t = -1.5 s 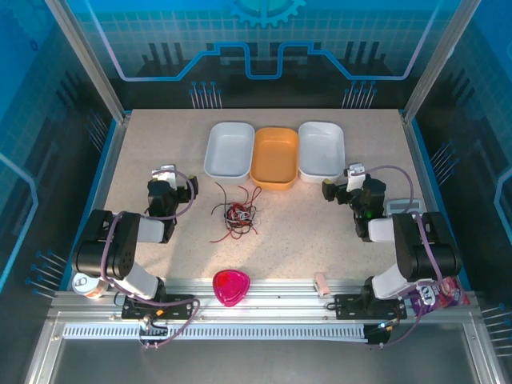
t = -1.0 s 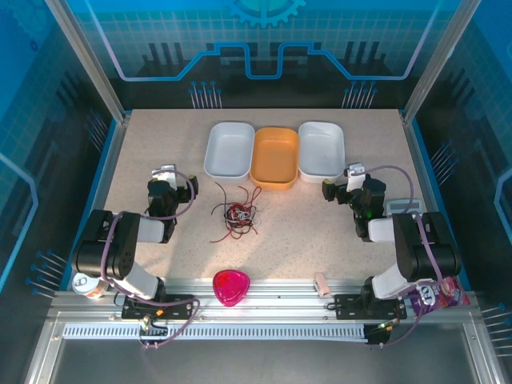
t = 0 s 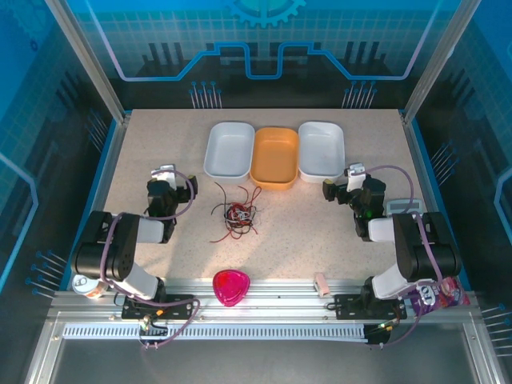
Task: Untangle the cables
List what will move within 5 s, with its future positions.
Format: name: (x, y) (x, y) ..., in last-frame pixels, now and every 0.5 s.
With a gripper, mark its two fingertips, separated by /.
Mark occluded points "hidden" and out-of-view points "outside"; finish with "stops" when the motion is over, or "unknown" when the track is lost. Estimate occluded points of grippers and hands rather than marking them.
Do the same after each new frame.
black cable: (236, 219) (236, 219) (236, 219) (236, 219) (239, 220) (241, 220) (253, 222) (272, 222) stops
black cable: (233, 212) (233, 212) (233, 212) (233, 212) (235, 212) (237, 212) (250, 213) (270, 213) stops
black cable: (240, 222) (240, 222) (240, 222) (240, 222) (242, 222) (244, 222) (256, 224) (274, 224) stops
red cable: (246, 207) (246, 207) (246, 207) (246, 207) (248, 209) (250, 210) (262, 213) (282, 214) (283, 211) (279, 211) (275, 212)
red cable: (236, 222) (236, 222) (236, 222) (236, 222) (239, 222) (241, 222) (252, 224) (270, 223) (270, 222) stops
white cable: (242, 218) (242, 218) (242, 218) (242, 218) (245, 218) (247, 218) (259, 221) (277, 220) (276, 219) stops
robot's left gripper: (163, 179)/(189, 177) (149, 168)/(177, 161) (190, 199)/(212, 190) (212, 216)/(235, 210) (219, 217)/(236, 214) (228, 215)/(233, 214) (246, 215)/(247, 215) (265, 215)/(266, 215) (263, 214)/(266, 214) (254, 213)/(264, 213) (241, 210)/(251, 207)
robot's right gripper: (328, 180)/(353, 175) (340, 165)/(369, 164) (300, 182)/(329, 182) (264, 193)/(285, 193) (253, 197)/(265, 197) (250, 200)/(260, 200) (270, 205)/(281, 205) (296, 208)/(306, 210) (304, 222)/(314, 225) (292, 221)/(302, 224) (263, 218)/(271, 216)

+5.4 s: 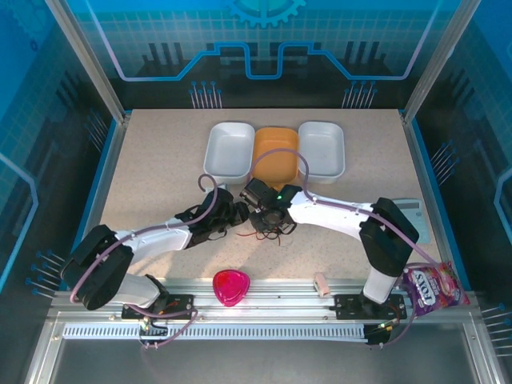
black cable: (270, 223) (271, 223) (270, 211) (275, 215) (274, 212) (274, 201) (289, 179) (304, 158) (305, 155) (307, 142) (316, 145)
black cable: (267, 214) (268, 214) (265, 210) (270, 213) (267, 212) (260, 211) (258, 214) (257, 218) stops
black cable: (270, 224) (271, 224) (266, 214) (270, 219) (267, 218) (258, 217) (254, 219) stops
red cable: (274, 214) (274, 214) (262, 206) (266, 210) (266, 207) (266, 206) (267, 207) stops
red cable: (266, 223) (266, 223) (258, 214) (262, 218) (262, 218) (255, 215) (252, 218) (249, 220) stops
white cable: (272, 219) (272, 219) (263, 210) (268, 216) (266, 215) (264, 211) (260, 213) (256, 215) (259, 217) stops
robot's left gripper: (236, 214)/(245, 210) (231, 215)/(242, 211) (240, 211)/(251, 208) (246, 210)/(262, 211) (255, 221)/(268, 222) (257, 220)/(259, 220) (251, 223)/(252, 223) (246, 228)/(246, 228) (240, 226)/(254, 230) (233, 214)/(257, 221) (220, 203)/(246, 205)
robot's right gripper: (260, 223)/(266, 220) (264, 222)/(264, 222) (273, 199)/(274, 199) (273, 206)/(274, 206) (270, 204)/(270, 204) (285, 193)/(285, 193) (300, 174)/(300, 174) (314, 153)/(314, 153) (319, 145)/(319, 145) (317, 127)/(318, 127) (326, 123)/(327, 123)

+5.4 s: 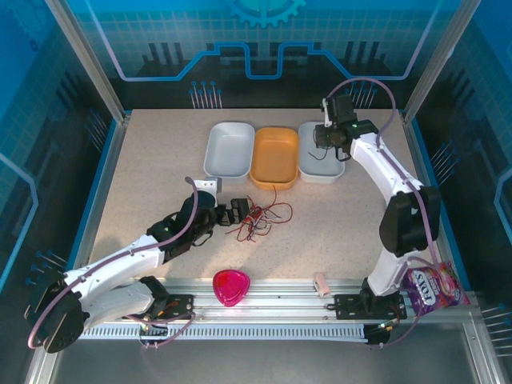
black cable: (258, 219) (258, 219) (258, 219) (258, 219) (258, 219) (259, 219) (260, 218) (262, 209) (265, 199) (267, 186) (272, 169)
black cable: (254, 222) (254, 222) (254, 222) (254, 222) (254, 222) (254, 222) (254, 221) (255, 221) (259, 224) (258, 230) (258, 232)
red cable: (270, 210) (270, 210) (270, 210) (270, 210) (270, 210) (270, 210) (270, 210) (270, 210) (274, 213) (277, 215) (279, 216)
white cable: (259, 218) (259, 218) (259, 218) (259, 218) (259, 218) (259, 218) (260, 219) (262, 219) (268, 220) (270, 224) (270, 226)
robot's left gripper: (218, 201)/(244, 201) (217, 200)/(243, 199) (211, 201)/(236, 195) (210, 204)/(234, 195) (211, 206)/(234, 196) (212, 207)/(235, 196) (211, 212)/(235, 201) (221, 220)/(244, 211) (223, 221)/(247, 211) (225, 218)/(248, 209) (225, 216)/(247, 207)
robot's right gripper: (326, 135)/(326, 135) (318, 151)/(319, 151) (318, 154)/(329, 153) (297, 168)/(309, 167) (268, 209)/(280, 203) (265, 223)/(275, 215) (265, 214)/(266, 214) (263, 196)/(264, 196) (267, 183)/(268, 182) (270, 167)/(270, 167) (281, 152)/(281, 151)

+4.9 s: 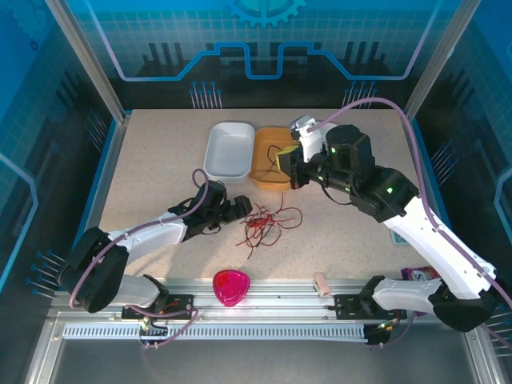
black cable: (271, 170) (275, 165) (303, 138) (322, 144) (322, 153) (319, 159) stops
robot's right gripper: (278, 155)/(279, 155) (293, 142)/(293, 141) (316, 123)/(316, 123) (333, 122)/(334, 122) (330, 133)/(330, 133) (329, 136)/(329, 136) (326, 137)/(326, 137) (321, 148)/(321, 148) (319, 151)/(320, 151) (319, 143)/(327, 142) (302, 155)/(313, 155)

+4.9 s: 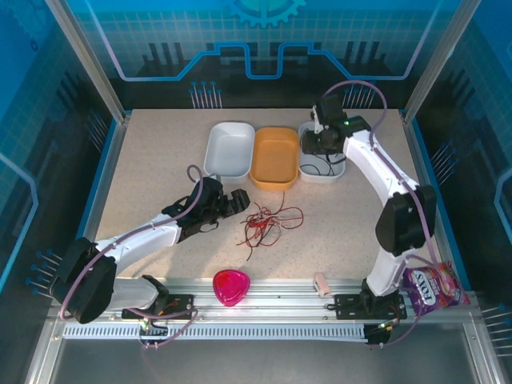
black cable: (258, 232) (258, 232) (258, 232) (258, 232) (257, 232) (253, 230) (256, 223) (265, 213) (273, 200) (280, 183) (296, 163)
robot's left gripper: (221, 208)/(245, 199) (221, 213)/(245, 205) (221, 215)/(245, 207) (220, 218)/(244, 209) (220, 217)/(244, 209) (229, 213)/(252, 208) (230, 212)/(253, 208) (231, 213)/(255, 209) (234, 211)/(257, 207) (233, 210)/(257, 206) (232, 206)/(255, 202)
robot's right gripper: (307, 147)/(318, 147) (274, 195)/(294, 193) (266, 232)/(285, 229) (262, 236)/(276, 234) (268, 235)/(269, 235) (267, 227)/(268, 227) (269, 217)/(270, 217) (274, 203)/(274, 203) (283, 191)/(284, 191) (296, 176)/(297, 176) (311, 152)/(312, 152)

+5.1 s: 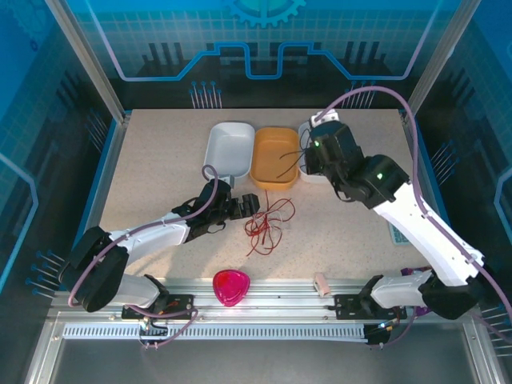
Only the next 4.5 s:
black cable: (299, 158) (322, 148) (324, 146) (322, 148) (317, 149) stops
robot's left gripper: (232, 206)/(255, 202) (231, 206)/(255, 202) (231, 206)/(255, 202) (231, 206)/(255, 202) (231, 204)/(254, 199) (230, 204)/(254, 200) (230, 205)/(254, 201) (229, 205)/(253, 202) (233, 202)/(257, 201) (244, 215)/(263, 218)
robot's right gripper: (318, 145)/(318, 145) (336, 128)/(337, 128) (338, 128)/(338, 128) (332, 136)/(333, 136) (319, 141)/(320, 141) (311, 152)/(311, 152) (310, 156)/(313, 155) (309, 152)/(319, 148) (307, 164)/(326, 161) (299, 195)/(318, 196)

